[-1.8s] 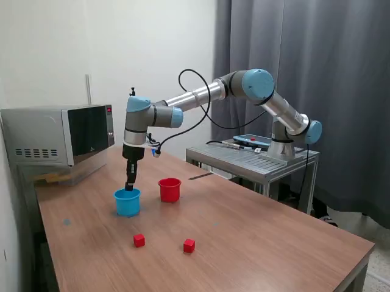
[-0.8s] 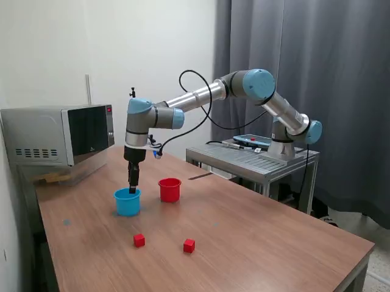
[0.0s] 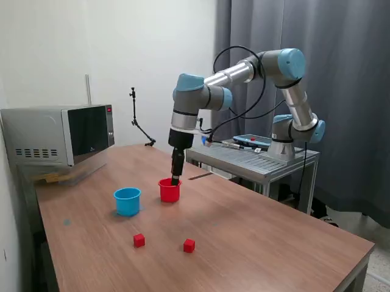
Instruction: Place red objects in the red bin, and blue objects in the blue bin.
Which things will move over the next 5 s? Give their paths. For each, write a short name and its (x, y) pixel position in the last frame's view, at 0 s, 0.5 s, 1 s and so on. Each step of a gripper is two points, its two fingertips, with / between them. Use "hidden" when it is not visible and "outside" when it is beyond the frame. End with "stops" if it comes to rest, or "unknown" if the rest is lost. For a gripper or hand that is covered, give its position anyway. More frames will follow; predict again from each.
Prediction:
gripper: (174, 173)/(174, 184) (203, 187)/(205, 200) (207, 210)/(204, 226) (204, 223)/(198, 240) (202, 227)/(195, 246) (202, 232)/(195, 251) (200, 235)/(193, 254) (196, 235)/(187, 253) stops

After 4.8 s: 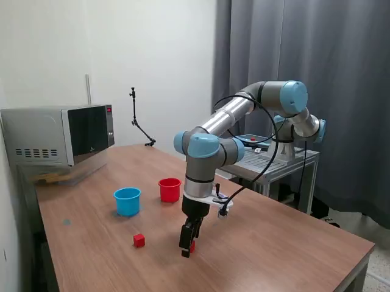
red cube: (189, 246) (189, 246) (189, 247) (189, 249) (184, 228) (176, 193) (172, 168) (172, 167) (174, 170) (169, 173) (171, 175)
gripper: (195, 237)/(187, 255) (195, 237)/(187, 255) (192, 244)/(189, 251) (190, 249)/(190, 249) (181, 233)/(181, 233) (172, 193)/(172, 193) (173, 169)/(173, 169) (173, 168)/(173, 168) (174, 170)/(174, 170) (170, 174)/(170, 174) (172, 177)/(172, 177)

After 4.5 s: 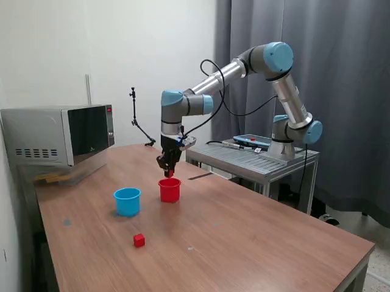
gripper: (170, 174)/(170, 174) (172, 177)/(172, 177) (173, 178)/(173, 178) (173, 178)/(173, 178) (173, 179)/(173, 179) (174, 179)/(174, 179) (174, 179)/(174, 179) (180, 171)/(167, 180) (175, 173)/(164, 182) (175, 192)/(179, 204) (163, 197)/(174, 207)

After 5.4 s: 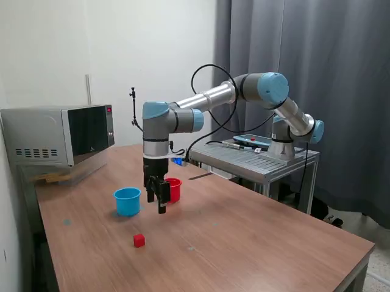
red cube: (139, 240) (139, 240) (139, 240) (139, 240) (139, 240) (139, 240) (139, 240) (139, 240) (139, 241) (143, 229) (150, 198)
gripper: (151, 203)/(162, 213) (144, 213)/(155, 224) (141, 220)/(152, 232) (139, 225)/(152, 236) (140, 229)/(153, 239) (139, 229)/(151, 239) (138, 233)/(150, 244) (137, 233)/(149, 244) (142, 242)/(142, 242) (141, 238)/(141, 238) (141, 197)/(141, 197)

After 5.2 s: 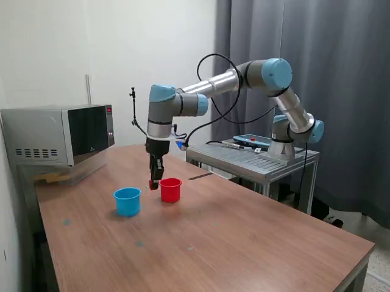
red cube: (153, 185) (170, 172) (175, 172) (174, 175) (172, 175) (172, 175) (172, 176) hidden hidden hidden hidden
gripper: (154, 186)/(154, 186) (171, 169)/(171, 169) (178, 172)/(178, 172) (175, 176)/(175, 176) (173, 177)/(173, 177) (173, 177)/(173, 177) (173, 177)/(173, 177) (175, 169)/(171, 179) (174, 162)/(172, 171) (181, 129)/(183, 134) (201, 113)/(213, 118)

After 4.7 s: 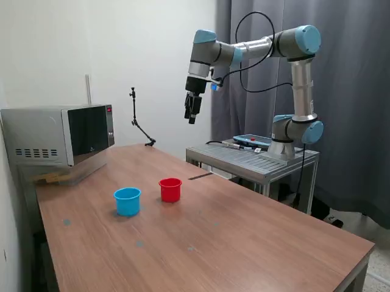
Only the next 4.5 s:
gripper: (187, 119)/(192, 124) (208, 109)/(223, 114) (219, 98)/(235, 102) (226, 96)/(242, 99) (230, 98)/(248, 100) (231, 99)/(249, 99) stops

